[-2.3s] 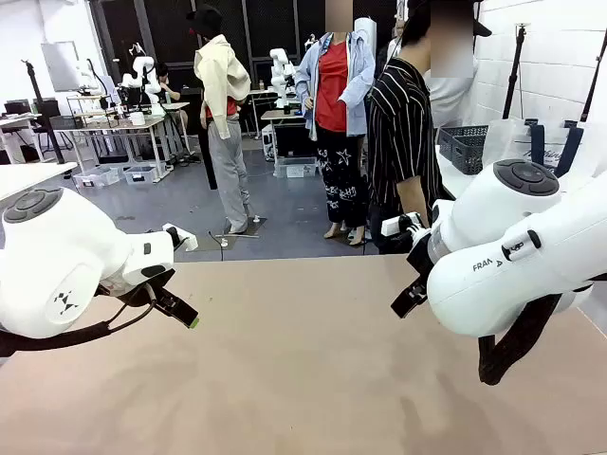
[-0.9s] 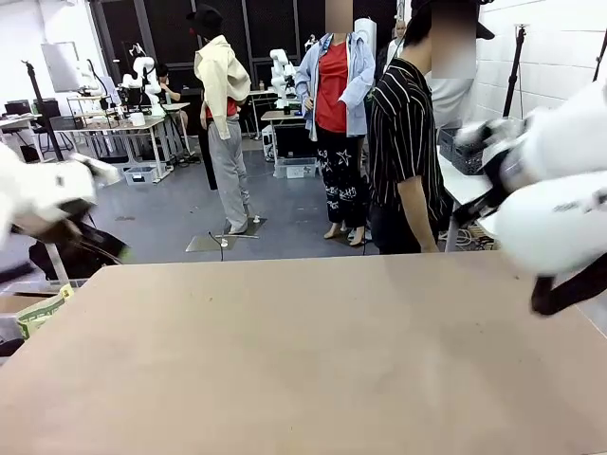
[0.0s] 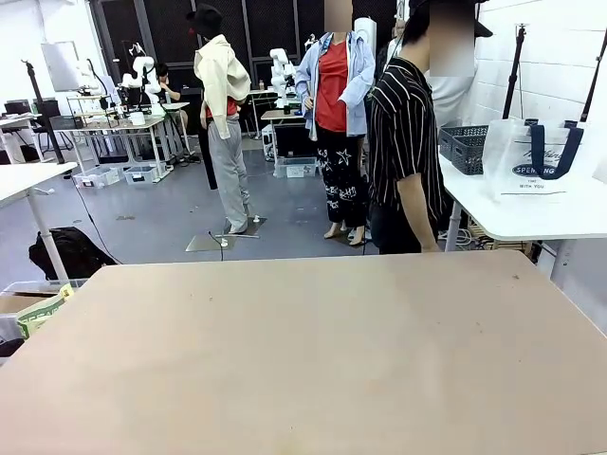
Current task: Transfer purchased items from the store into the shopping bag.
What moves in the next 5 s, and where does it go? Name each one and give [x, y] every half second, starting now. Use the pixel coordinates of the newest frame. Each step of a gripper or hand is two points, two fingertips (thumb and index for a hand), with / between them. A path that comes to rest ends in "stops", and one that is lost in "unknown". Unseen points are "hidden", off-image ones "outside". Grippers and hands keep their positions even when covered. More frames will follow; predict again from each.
white tote bag with navy handles: [536, 161] [536, 161] [536, 161] [541, 160] [547, 160] [520, 146] [476, 137] [413, 145] [337, 156] [305, 169] [273, 182]
hand on the left: outside outside [484, 160]/[491, 164] [488, 155]/[504, 163] [496, 154]/[514, 165] [475, 153]/[487, 158] [430, 152]/[440, 155] [365, 159]/[375, 163] [303, 163]/[311, 171] outside outside
hand on the right: outside outside outside outside outside outside [423, 230]/[427, 236] [402, 233]/[406, 241] [380, 237]/[384, 244] [381, 248]/[385, 255] [381, 258]/[386, 266]

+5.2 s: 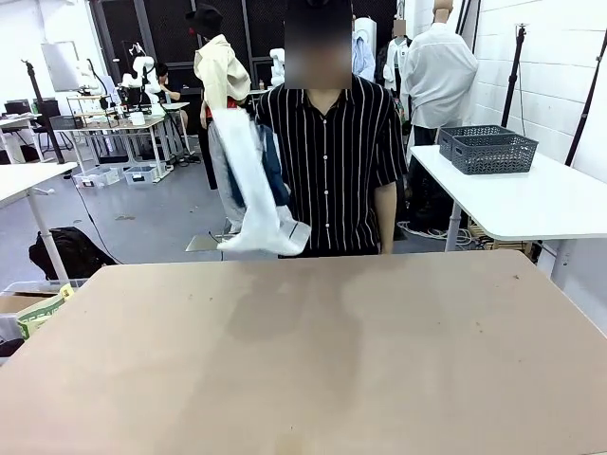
white tote bag with navy handles: [261, 188] [266, 255] [261, 284] stops
hand on the left: outside outside outside outside outside outside outside outside [395, 184]/[402, 191] outside [489, 148]/[500, 154]
hand on the right: [381, 263]/[386, 270] outside outside outside outside outside [373, 251]/[378, 258] outside outside outside outside
robot's left gripper: outside outside outside outside outside [60, 201]/[15, 201] [133, 186]/[96, 180] [177, 182]/[143, 179] [226, 177]/[196, 176] [250, 183]/[220, 184] [261, 188]/[233, 192]
robot's right gripper: outside outside outside outside outside [601, 174]/[545, 171] [506, 171]/[457, 173] [444, 181]/[398, 181] [370, 192]/[324, 189] [330, 202]/[282, 197] [280, 229]/[233, 224]

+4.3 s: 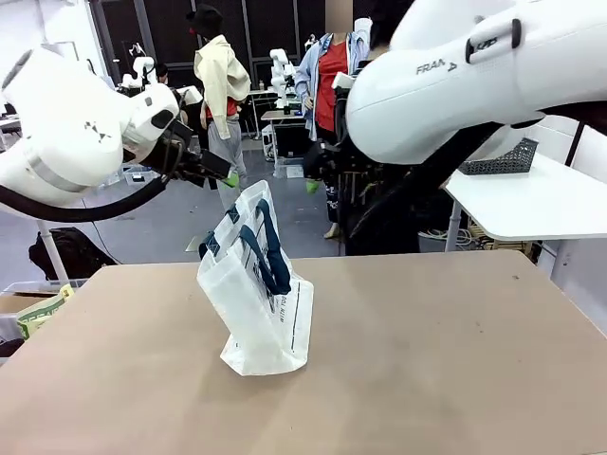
white tote bag with navy handles: [259, 284] [259, 284] [259, 284] [259, 284] [260, 284] [262, 283] [261, 282] [245, 273] [232, 268] [231, 281] [224, 287]
dark gray plastic basket: [494, 154] [494, 154] [494, 154] [486, 157] [479, 160] [475, 160] [465, 155] [436, 166] [402, 178] [355, 195] [350, 216]
brown notebook: hidden hidden hidden hidden hidden hidden hidden hidden hidden [358, 208] [351, 229]
hand on the left: outside [486, 151]/[494, 155] [494, 143]/[509, 151] [485, 147]/[502, 155] [475, 151]/[494, 159] [465, 153]/[484, 160] [449, 155]/[468, 162] [409, 159]/[425, 166] [366, 167]/[378, 176] [318, 187]/[321, 202] [306, 196]/[305, 216]
hand on the right: outside outside outside outside outside outside outside outside outside [385, 162]/[396, 175] [386, 178]/[396, 200]
robot's left gripper: [236, 183]/[206, 182] [262, 183]/[234, 187] [249, 192]/[220, 196] [253, 209]/[225, 214] [256, 220]/[230, 225] [253, 225]/[240, 227] [245, 228]/[245, 228] [231, 222]/[230, 222] [188, 226]/[187, 226] [199, 238]/[198, 238] [194, 240]/[193, 241]
robot's right gripper: [357, 191]/[311, 188] [294, 219]/[247, 213] [275, 231]/[228, 227] [280, 239]/[235, 234] [280, 245]/[236, 239] [270, 247]/[246, 243] [264, 245]/[263, 245] [282, 239]/[282, 239] [292, 238]/[291, 238] [284, 251]/[284, 251] [274, 257]/[274, 257]

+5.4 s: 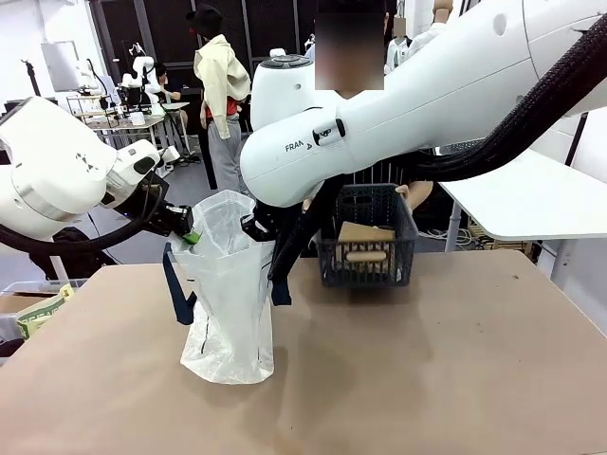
white tote bag with navy handles: [226, 287] [220, 287] [214, 286] [211, 290] [207, 294] stops
dark gray plastic basket: [363, 236] [365, 258] [367, 281] stops
brown notebook: [365, 246] [366, 267] [367, 289] [367, 289] [367, 289] [367, 289] [367, 289] [369, 289] [365, 267] [357, 233] [311, 197]
hand on the left: [314, 203]/[309, 227] [315, 221]/[310, 246] [316, 239]/[311, 265] [316, 239]/[311, 266] [317, 240]/[311, 266] [318, 244]/[310, 269] [340, 254]/[323, 280] [359, 274]/[335, 289] [354, 259]/[334, 269] [338, 219]/[327, 231] [296, 176]/[287, 187]
hand on the right: [396, 190]/[411, 211] [397, 210]/[414, 234] [398, 230]/[416, 256] stops
robot's left gripper: [197, 241]/[196, 241] [197, 241]/[196, 241] [183, 241]/[182, 241] [161, 249]/[160, 250] stops

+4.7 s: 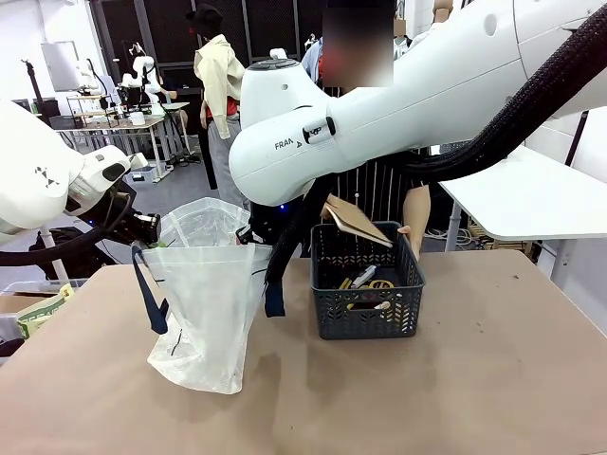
brown notebook: [354, 219] [282, 182] [210, 144] hidden hidden hidden hidden hidden hidden hidden hidden
yellow utility knife: [344, 291] [344, 291] [344, 291] [344, 291] [344, 291] [344, 291] [344, 291] [344, 291] [348, 286] [352, 262] [318, 213]
white marker pen: [363, 278] [363, 278] [363, 278] [363, 278] [363, 278] [364, 278] [368, 277] [373, 276] [378, 274] [387, 273] [395, 274]
hand on the left: [332, 203]/[324, 216] [272, 158]/[262, 167] [212, 113]/[200, 118] [211, 140]/[199, 152] [210, 166]/[199, 187] [221, 195]/[210, 221] [280, 234]/[270, 255] [340, 272]/[329, 289] [367, 283]/[358, 297] [372, 260]/[364, 275] [335, 216]/[327, 233]

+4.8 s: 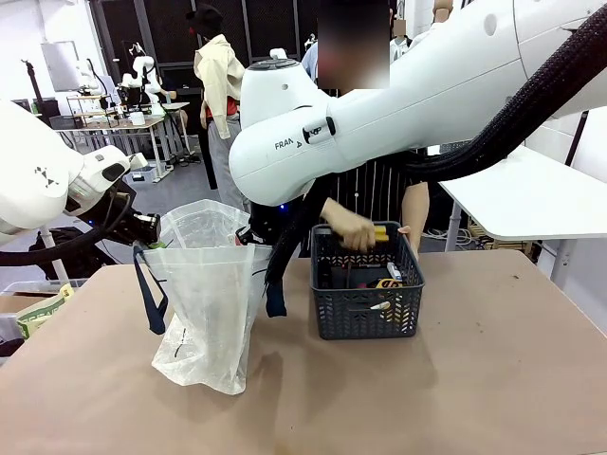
yellow utility knife: [355, 232] [263, 184] [204, 210] hidden hidden hidden hidden hidden hidden hidden hidden
yellow and white correction tape: [387, 288] [387, 288] [387, 288] [387, 288] [387, 288] [387, 288] [387, 288] [387, 288] [377, 279] [324, 210] [245, 212]
hand on the left: [375, 232]/[366, 249] [275, 192]/[268, 208] [212, 206]/[194, 218] [230, 213]/[212, 213] [267, 227]/[253, 223] [331, 250]/[329, 256] [395, 272]/[404, 288] [396, 276]/[405, 290] [382, 269]/[394, 281] [332, 203]/[347, 209] [262, 202]/[256, 213]

